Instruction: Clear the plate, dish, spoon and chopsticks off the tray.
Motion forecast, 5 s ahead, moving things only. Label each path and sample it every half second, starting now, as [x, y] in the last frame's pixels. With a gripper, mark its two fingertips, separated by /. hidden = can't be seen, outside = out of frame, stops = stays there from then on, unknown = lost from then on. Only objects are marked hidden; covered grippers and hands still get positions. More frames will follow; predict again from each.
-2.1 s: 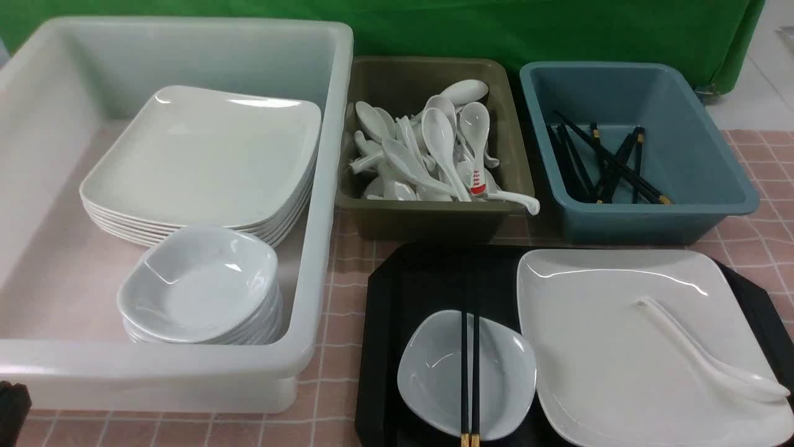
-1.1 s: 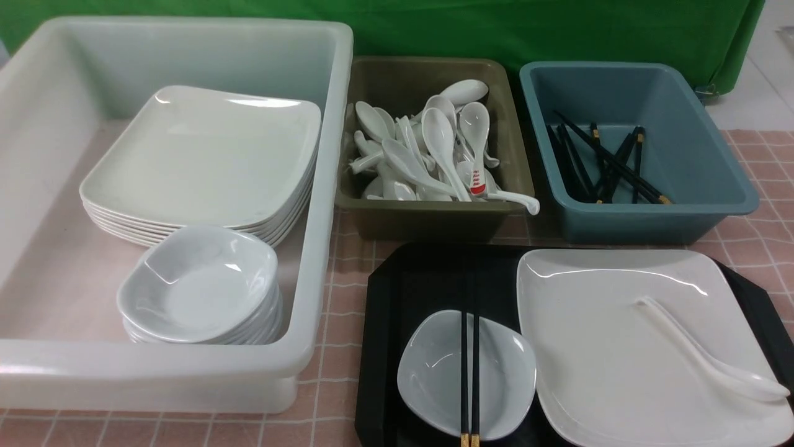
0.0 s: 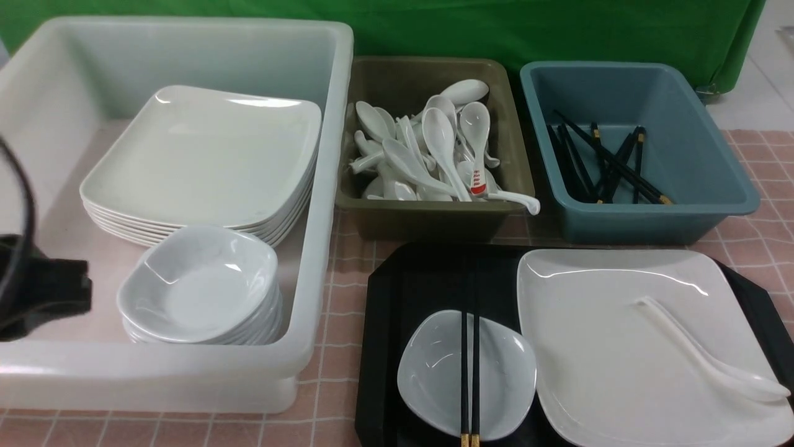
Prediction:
white ceramic spoon: [717, 358] [717, 358] [717, 358] [721, 341] [725, 328] hidden hidden hidden [401, 153] stops
pair of black chopsticks: [470, 380] [470, 380] [470, 380] [470, 380] [470, 380] [470, 380] [470, 380] [470, 380] [470, 380] [470, 380] [486, 361]
robot's left gripper: [66, 278]/[68, 278] [326, 273]/[326, 273] [573, 308]/[573, 308] [547, 313]/[547, 314] [483, 214]/[483, 215] [336, 59]/[337, 60] [356, 133]/[356, 133] [481, 340]/[491, 346] [456, 372]/[508, 398] [456, 374]/[497, 390] [470, 382]/[478, 385]
robot's right gripper: outside outside [696, 324]/[739, 317] [651, 331]/[690, 325] [657, 265]/[667, 264] [493, 42]/[501, 42] [443, 56]/[480, 59] [719, 40]/[727, 38] [754, 182]/[767, 177] [750, 172]/[767, 166] [749, 173]/[767, 166]

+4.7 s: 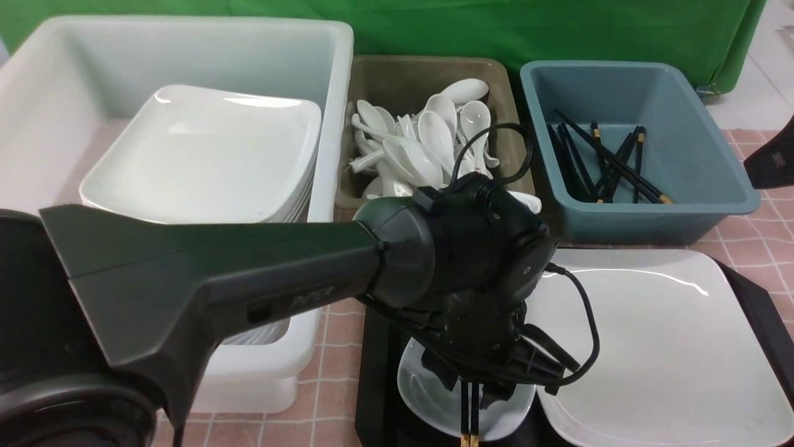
pair of black chopsticks: [470, 380] [496, 348] [646, 99] [653, 68] [607, 88] [613, 151] [617, 168] stops
robot's left gripper: [458, 382]/[488, 394] [490, 366]/[498, 370] [652, 108]/[663, 111] [657, 71]/[665, 72] [606, 98]/[613, 100] [573, 137]/[602, 144] [572, 121]/[590, 128] [567, 178]/[567, 178] [443, 306]/[448, 310] [414, 302]/[452, 333] [418, 323]/[452, 350]
robot's right gripper: [750, 172]/[768, 166] [748, 173]/[767, 167] outside outside outside outside outside outside [733, 275]/[736, 273] [664, 354]/[665, 351] [655, 342]/[656, 339]

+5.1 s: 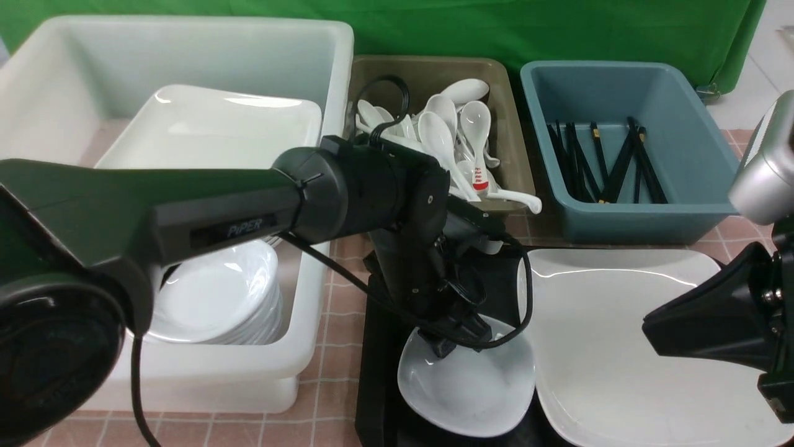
small white dish: [466, 372] [457, 341] [284, 144] [241, 212] [198, 281] [198, 281] [198, 281] hidden hidden hidden [198, 281]
white square plate: [649, 349] [649, 349] [649, 349] [649, 349] [649, 349] [649, 349] [649, 349] [650, 350] [654, 353] [621, 348] [575, 328]
robot's left gripper: [427, 333]/[446, 347] [435, 288]/[438, 289] [252, 104]/[255, 104] [154, 232]/[161, 231] [99, 184]/[150, 179] [487, 288]/[489, 289] [526, 287]/[571, 301] [515, 270]/[561, 284] [533, 271]/[556, 276] [537, 258]/[544, 261] [521, 191]/[524, 193]
robot's right gripper: [653, 334]/[654, 330] [649, 322]/[651, 319] [563, 249]/[564, 245] [480, 257]/[482, 253] [563, 240]/[565, 237] [784, 244]/[788, 242] outside outside outside outside outside

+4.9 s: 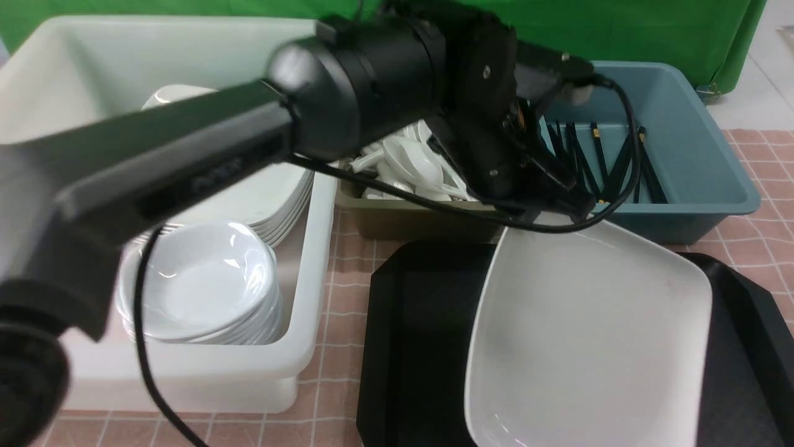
white square plate: [587, 341] [527, 276] [474, 194] [353, 83] [206, 26] [200, 60] [195, 94] [189, 132] [190, 163] [200, 156] [202, 154]
robot's left gripper: [527, 213]/[530, 214] [504, 125]/[506, 126] [470, 76]/[473, 78] outside outside outside [74, 26]/[76, 24] [64, 101]/[66, 100] [61, 157]/[65, 155] [43, 175]/[79, 159] [155, 112]/[158, 112]
robot's right gripper: outside outside [768, 224]/[771, 222] [725, 142]/[727, 139] [493, 104]/[495, 102] [453, 85]/[456, 83] [460, 89]/[463, 87] [473, 116]/[476, 115] [473, 116]/[476, 115] [473, 116]/[476, 115] [484, 118]/[487, 116]

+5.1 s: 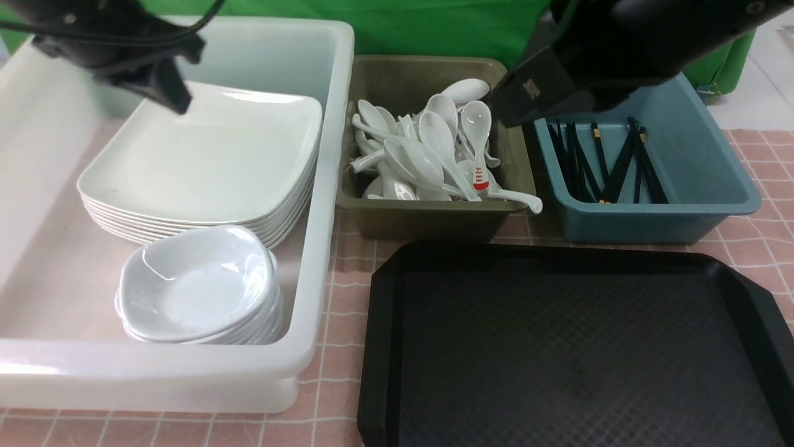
robot's left gripper: [189, 97]/[189, 97] outside outside outside outside outside outside outside [2, 388]/[5, 389] [25, 390]/[27, 390] [25, 390]/[27, 390]
robot's right gripper: [502, 105]/[505, 103] outside outside outside outside outside stops

